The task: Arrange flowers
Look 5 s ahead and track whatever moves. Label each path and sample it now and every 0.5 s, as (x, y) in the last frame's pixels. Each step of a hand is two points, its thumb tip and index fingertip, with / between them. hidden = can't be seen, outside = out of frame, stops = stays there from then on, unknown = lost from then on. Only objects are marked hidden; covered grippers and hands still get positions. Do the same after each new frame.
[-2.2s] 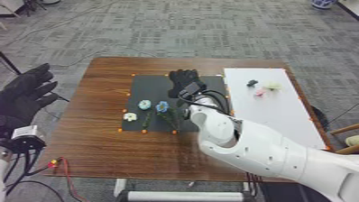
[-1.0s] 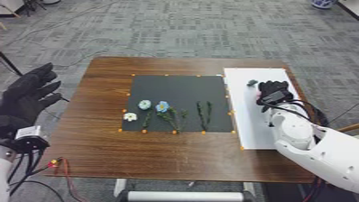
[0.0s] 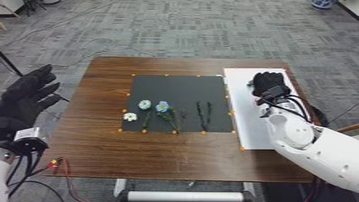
pink flower head: (259, 99) hidden hidden (251, 91) (219, 93) (179, 97) (177, 100) (176, 103) (175, 112) stops
right hand: (253, 93)/(255, 80) (234, 80)/(237, 64) (250, 100)/(256, 84) (251, 99)/(252, 86) (220, 99)/(218, 87) (182, 100)/(179, 88) (180, 103)/(177, 91) (178, 106)/(174, 94) (180, 109)/(171, 95) (191, 89)/(190, 68) (239, 80)/(245, 62)

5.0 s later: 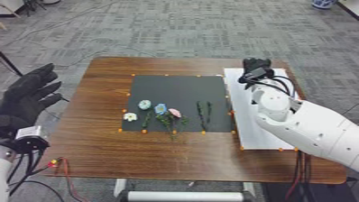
right hand: (239, 80)/(245, 62) (253, 84)/(259, 69) (258, 87)/(262, 74) (236, 91)/(237, 78) (213, 95)/(211, 82) (206, 98)/(204, 86) (205, 100)/(202, 86) (216, 87)/(218, 72) (234, 90)/(237, 73) (239, 92)/(241, 77) (239, 88)/(240, 77)

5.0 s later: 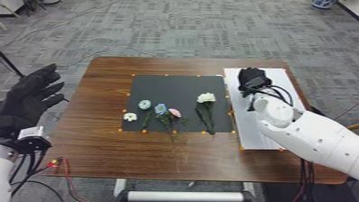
left hand: (64, 97)/(64, 83) (64, 97)/(64, 83) (64, 97)/(64, 84) (63, 98)/(63, 84) (63, 98)/(63, 84) (64, 98)/(64, 84) (62, 97)/(62, 83) (62, 97)/(62, 83) (61, 98)/(60, 85) (59, 100)/(58, 86) (57, 100)/(56, 86)
right hand: (240, 88)/(241, 77) (233, 90)/(233, 78) (237, 94)/(238, 82) (238, 98)/(241, 86) (230, 100)/(232, 88) (222, 109)/(224, 98) (216, 110)/(219, 99) (216, 114)/(219, 101) (226, 99)/(225, 85) (207, 138)/(191, 130) (198, 151)/(176, 148)

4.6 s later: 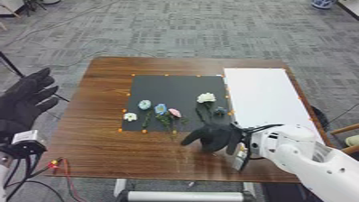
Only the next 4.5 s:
left hand: (58, 100)/(58, 87) (57, 100)/(56, 86) (56, 99)/(55, 86) (56, 99)/(55, 86) (56, 99)/(56, 86) (56, 99)/(56, 86) (57, 99)/(56, 86) (58, 100)/(57, 87) (67, 105)/(65, 90) (86, 103)/(84, 88)
right hand: (202, 149)/(181, 144) (196, 152)/(175, 150) (190, 150)/(171, 150) (189, 144)/(170, 144) (188, 140)/(171, 138) (186, 140)/(170, 136) (186, 143)/(169, 134) (205, 122)/(195, 109) (270, 80)/(276, 57) (259, 101)/(264, 89)

